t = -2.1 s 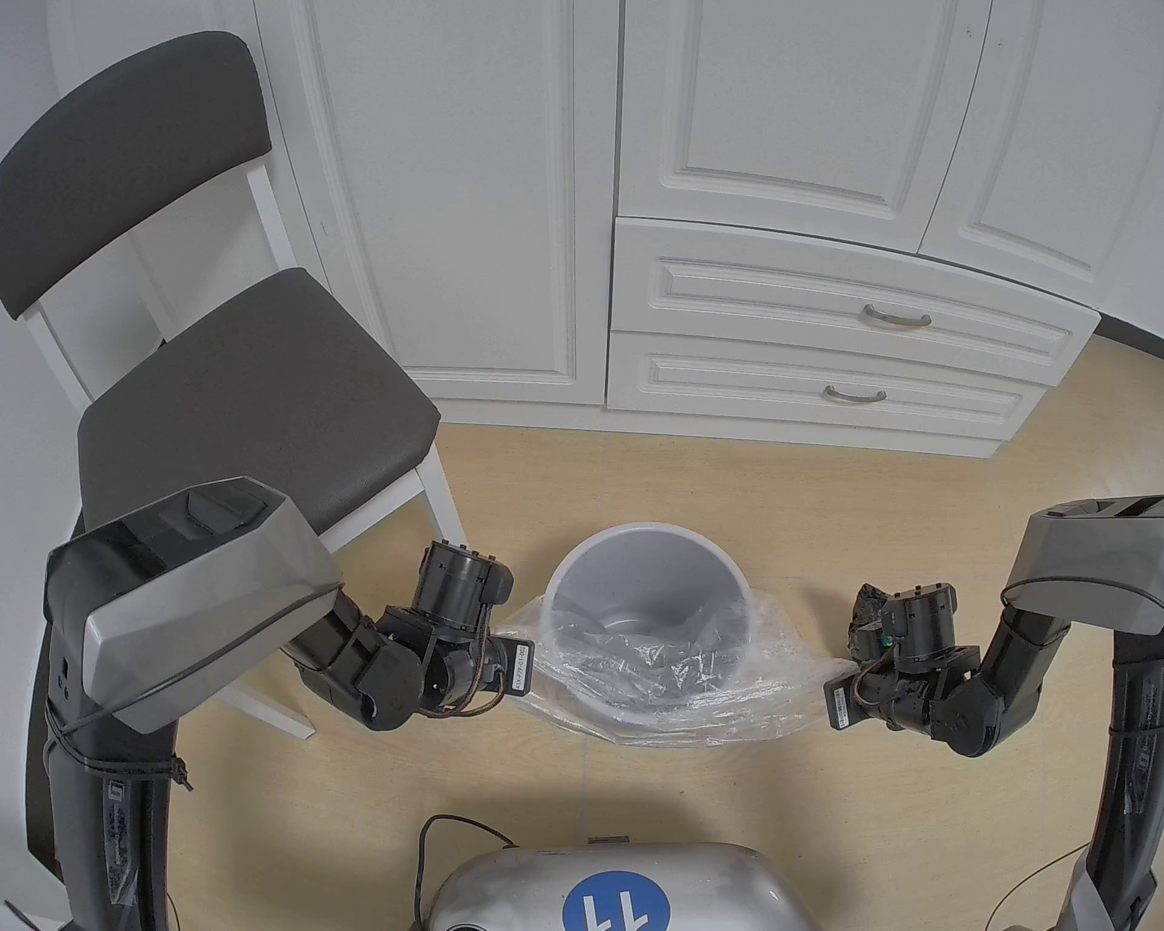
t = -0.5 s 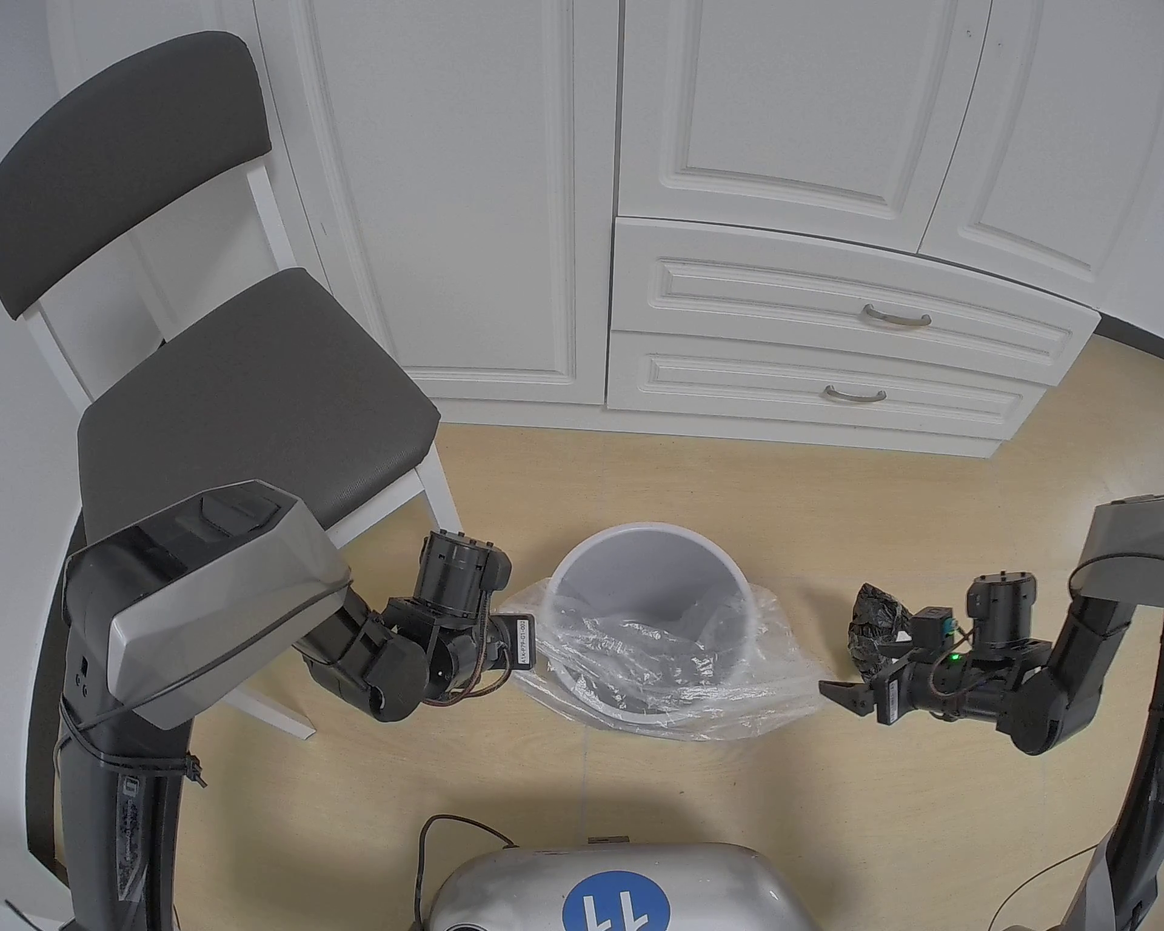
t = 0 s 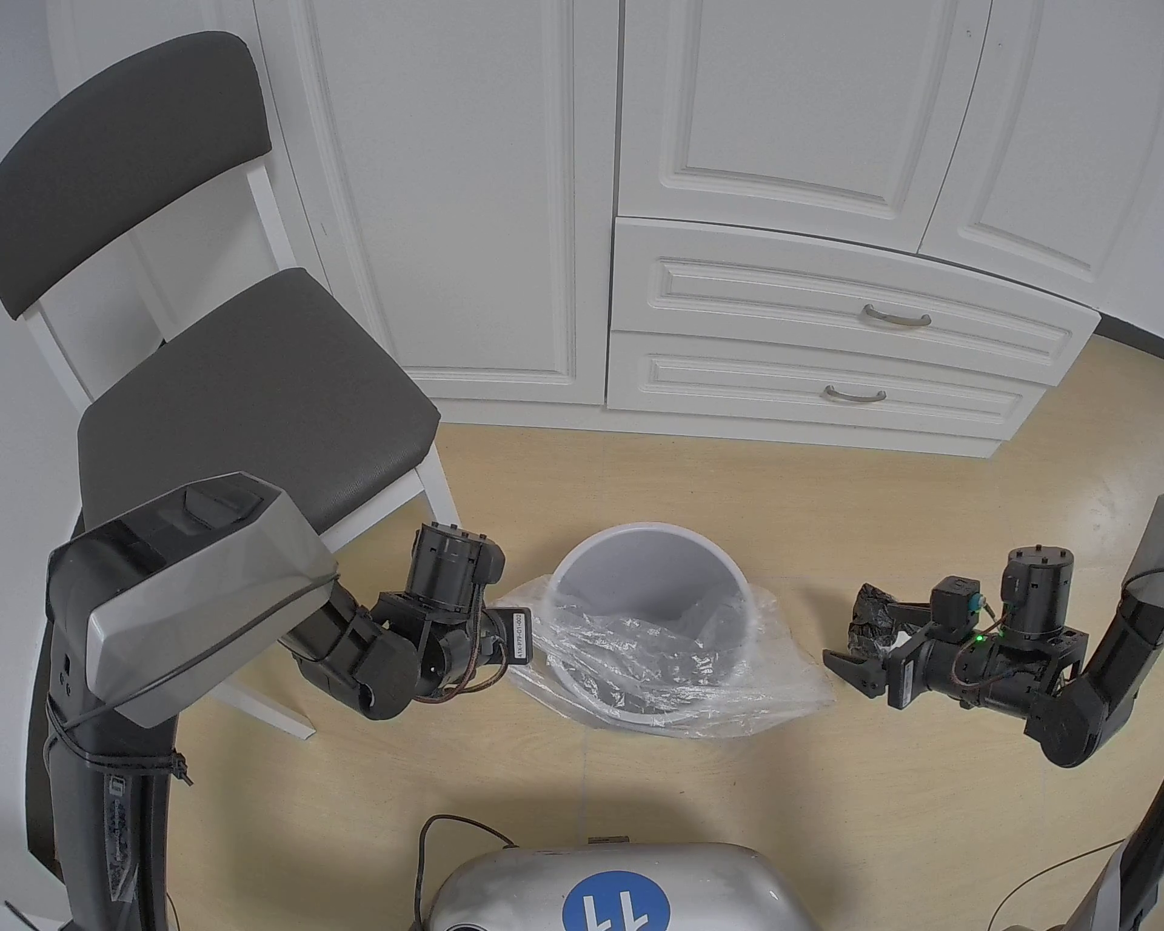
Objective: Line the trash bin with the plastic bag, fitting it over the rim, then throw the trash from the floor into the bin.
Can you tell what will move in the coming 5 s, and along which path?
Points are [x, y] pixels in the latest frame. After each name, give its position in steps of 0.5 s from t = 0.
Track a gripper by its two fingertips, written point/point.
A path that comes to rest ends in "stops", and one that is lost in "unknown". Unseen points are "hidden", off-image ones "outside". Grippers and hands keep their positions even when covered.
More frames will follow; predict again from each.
clear plastic bag: [660, 662] [656, 660] [655, 662] [655, 655] [655, 635] [655, 618] [655, 623] [653, 628] [651, 629] [651, 626] [650, 619]
robot's left gripper: [501, 622]/[506, 622] [509, 610]/[516, 610] [467, 606]/[550, 607] [465, 605]/[548, 606] [467, 616]/[549, 618] [471, 607]/[553, 608] [471, 605]/[553, 606] [474, 595]/[558, 597] [485, 607]/[570, 610] [477, 582]/[562, 578] [476, 572]/[559, 561]
robot's right gripper: [828, 654]/[890, 610] [689, 645]/[771, 590] [630, 703]/[694, 626] [657, 653]/[679, 630] [664, 531]/[668, 528] [643, 481]/[647, 480] [618, 539]/[695, 504] [685, 578]/[772, 545] [697, 621]/[782, 601] [711, 588]/[793, 579] [730, 533]/[810, 536]

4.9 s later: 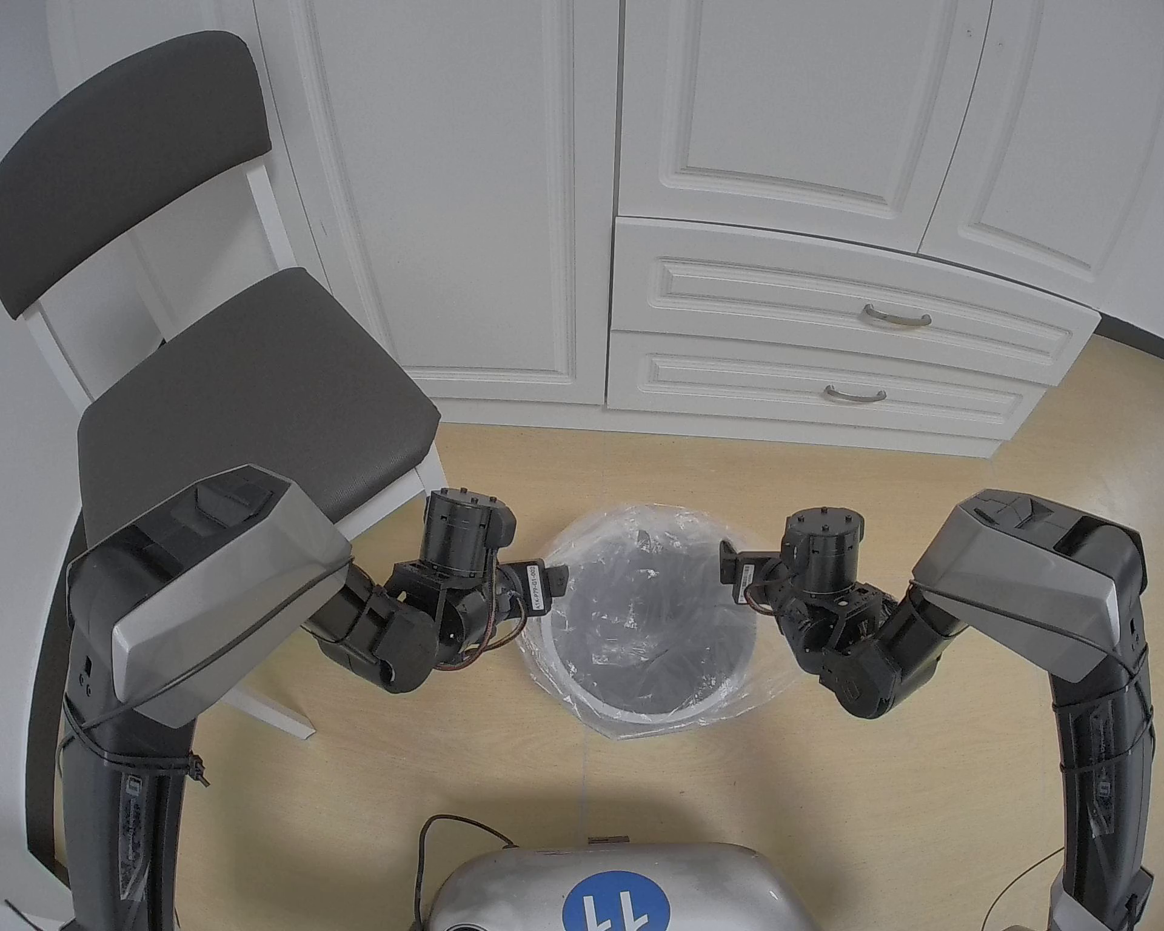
robot's left gripper: [478, 576]/[561, 568] [468, 559]/[548, 544] [475, 580]/[557, 568] [496, 567]/[574, 540] [493, 571]/[566, 539] [489, 560]/[560, 525] [485, 568]/[555, 534] [480, 590]/[551, 558] [477, 581]/[551, 551] [474, 579]/[556, 554] [466, 607]/[553, 599]
robot's right gripper: [728, 544]/[808, 544] [733, 519]/[809, 528] [725, 530]/[803, 537] [732, 541]/[809, 551] [751, 537]/[822, 554] [741, 536]/[808, 559] [744, 547]/[807, 572] [745, 558]/[808, 583] [750, 561]/[816, 580] [767, 558]/[838, 566] [782, 601]/[856, 592]

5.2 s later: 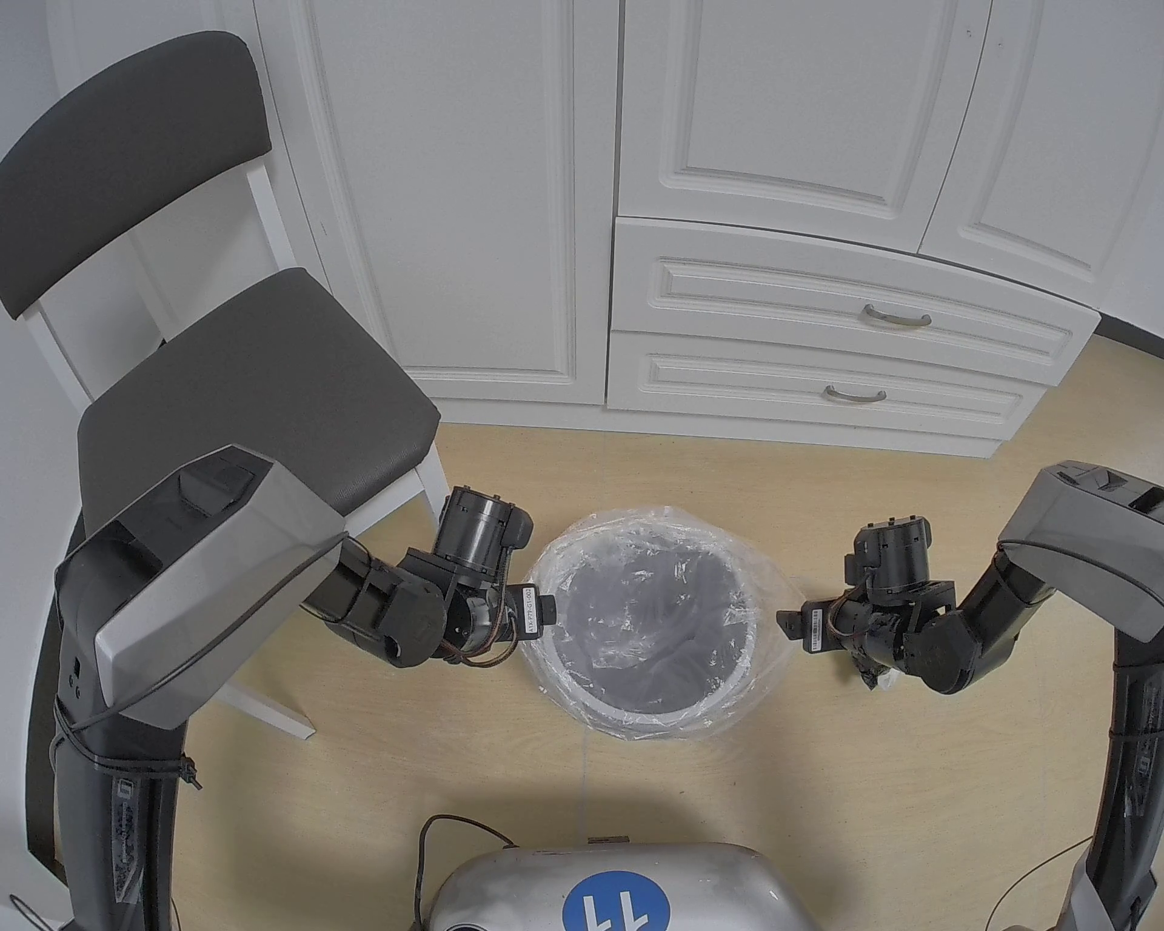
robot's left gripper: [462, 613]/[548, 608] [443, 610]/[527, 605] [449, 620]/[529, 612] [449, 616]/[527, 604] [433, 593]/[516, 582] [441, 585]/[526, 574] [457, 586]/[542, 575] [471, 587]/[556, 576] [471, 579]/[555, 566] [472, 567]/[551, 546] [470, 581]/[547, 562]
robot's right gripper: [782, 615]/[856, 604] [772, 629]/[844, 619] [762, 629]/[832, 624] [763, 627]/[831, 627] [772, 576]/[845, 579] [723, 550]/[798, 554] [681, 560]/[758, 560] [672, 546]/[747, 549] [674, 509]/[746, 524] [690, 509]/[758, 528] [708, 523]/[773, 541]

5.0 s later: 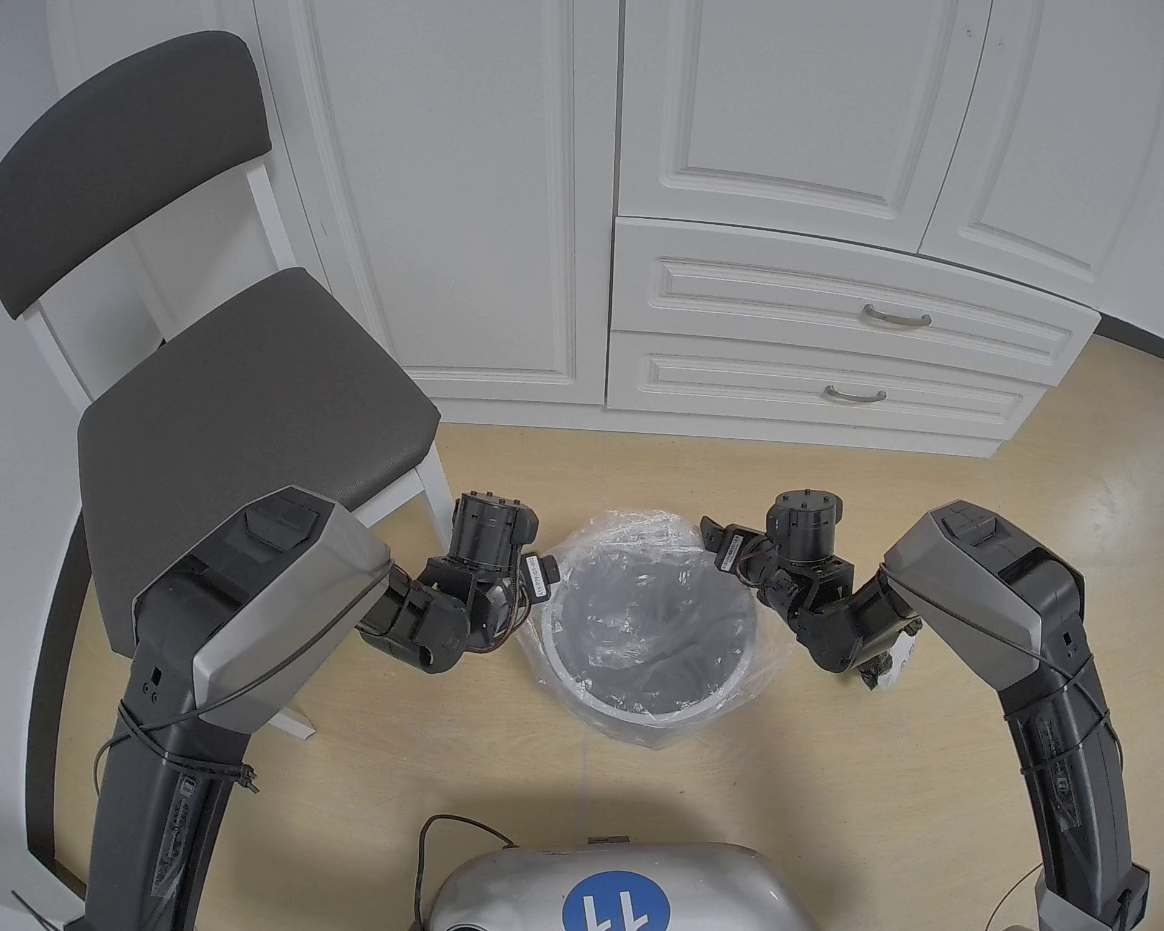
robot's left gripper: [470, 581]/[547, 562] [466, 593]/[541, 573] [464, 571]/[542, 548] [465, 560]/[545, 537] stops
robot's right gripper: [708, 523]/[773, 541] [718, 512]/[783, 532] [676, 562]/[752, 563] [663, 561]/[740, 565] [670, 520]/[744, 531] [681, 521]/[756, 531] [667, 571]/[749, 556] [671, 564]/[752, 545] [672, 519]/[754, 510] [691, 508]/[768, 508] [714, 517]/[787, 524]

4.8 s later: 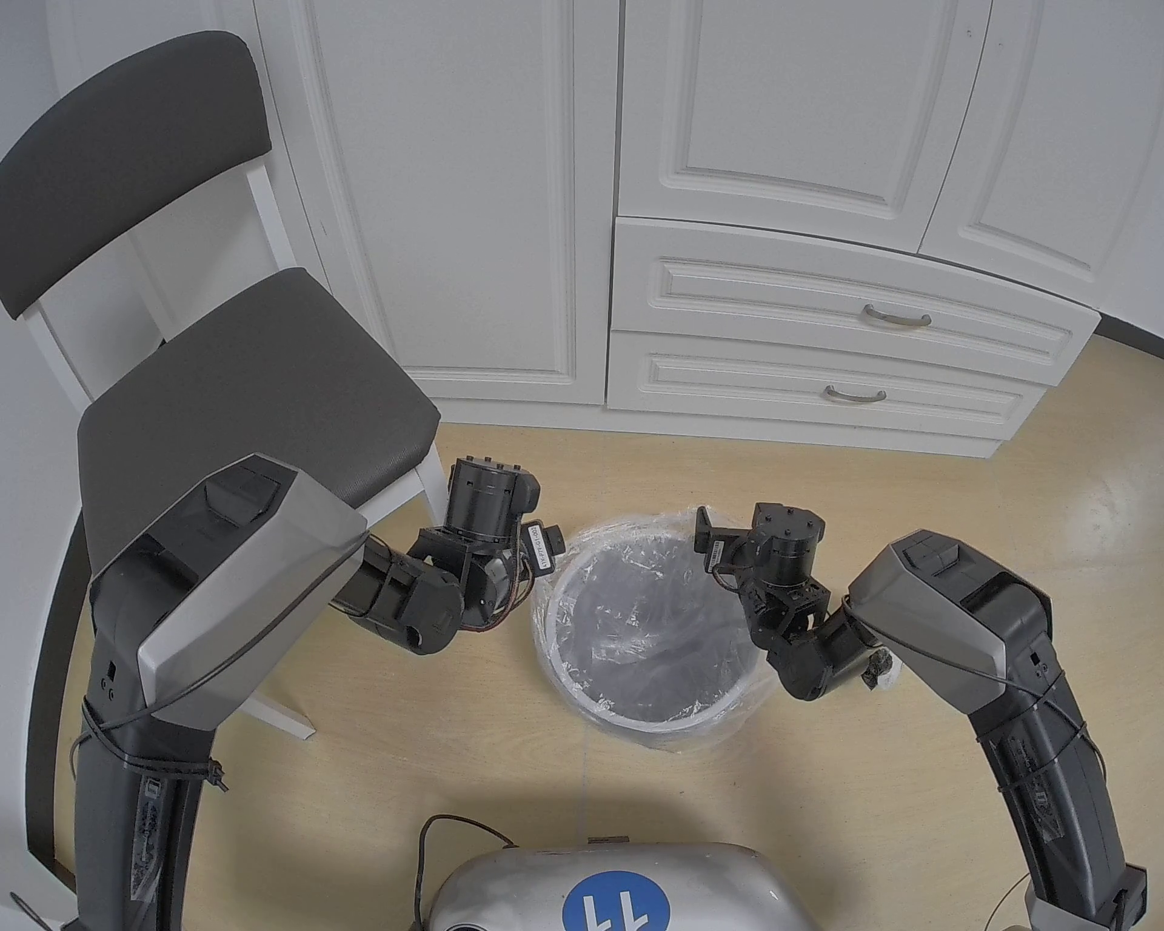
clear plastic bag: [655, 627] [660, 634] [662, 639] [662, 644] [662, 651] [660, 659] [659, 666] stops
gray round trash bin: [653, 631] [652, 632] [651, 633] [653, 636] [657, 640] [657, 648] [658, 657] stops
robot's left gripper: [471, 554]/[552, 531] [473, 568]/[555, 547] [470, 575]/[548, 554] [470, 594]/[547, 574] [471, 604]/[546, 586] [473, 614]/[549, 597] [461, 601]/[541, 587] [452, 571]/[543, 565] [443, 558]/[550, 569] [385, 546]/[503, 565] [285, 582]/[404, 603]
robot's right gripper: [705, 512]/[779, 517] [721, 536]/[790, 549] [734, 541]/[800, 558] [734, 560]/[799, 576] [733, 574]/[797, 589] [729, 584]/[793, 598] [737, 554]/[804, 571] [767, 529]/[843, 533] [829, 541]/[911, 515] [912, 541]/[995, 504] [1026, 499]/[1100, 461]

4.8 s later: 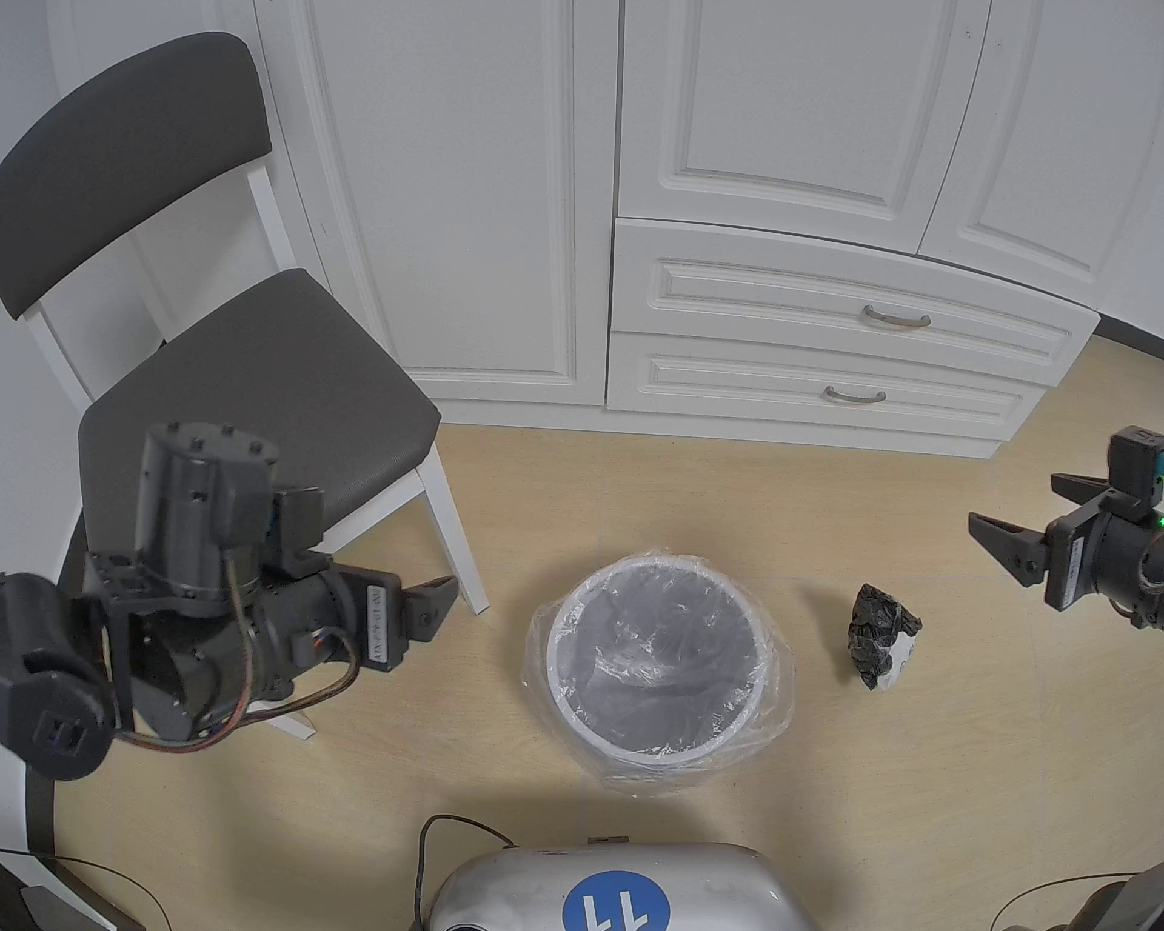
clear plastic bag: [658, 669] [658, 669] [657, 650] [655, 629] stops
gray round trash bin: [658, 660] [658, 660] [656, 641] [655, 618] stops
robot's left gripper: [329, 564]/[449, 585] [227, 582]/[340, 600] [208, 529]/[312, 538] [209, 533]/[316, 566] [135, 517]/[248, 543] [136, 552]/[238, 553] [119, 539]/[212, 521] [136, 511]/[231, 487] [150, 508]/[248, 487] [181, 515]/[284, 501] [187, 531]/[292, 523]
robot's right gripper: [977, 517]/[1056, 480] [1079, 567]/[1145, 498] [1060, 565]/[1126, 503] [1019, 559]/[1090, 504] [970, 498]/[1039, 466] [869, 598]/[935, 554] [816, 637]/[876, 595] [770, 637]/[829, 603] [749, 624]/[811, 604] [742, 614]/[804, 603] [769, 612]/[833, 598]

